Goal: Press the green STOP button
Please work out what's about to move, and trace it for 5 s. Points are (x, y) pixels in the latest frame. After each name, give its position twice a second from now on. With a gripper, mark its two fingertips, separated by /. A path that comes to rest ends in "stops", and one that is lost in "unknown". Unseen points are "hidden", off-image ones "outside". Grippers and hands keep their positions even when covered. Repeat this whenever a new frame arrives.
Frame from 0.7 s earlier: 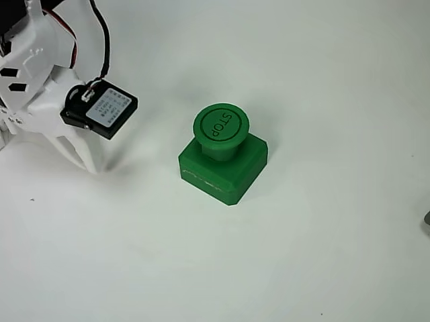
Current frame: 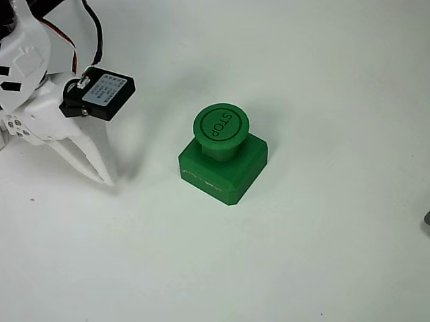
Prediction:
white robot gripper: (103, 183)/(113, 186) (109, 154)/(121, 156) (116, 130)/(129, 131) (135, 123)/(146, 127) (179, 100)/(191, 104) (203, 86)/(213, 89) (201, 102)/(213, 106) (209, 113)/(220, 117) (220, 119)/(231, 122) (226, 121)/(236, 125) (228, 122)/(238, 126)

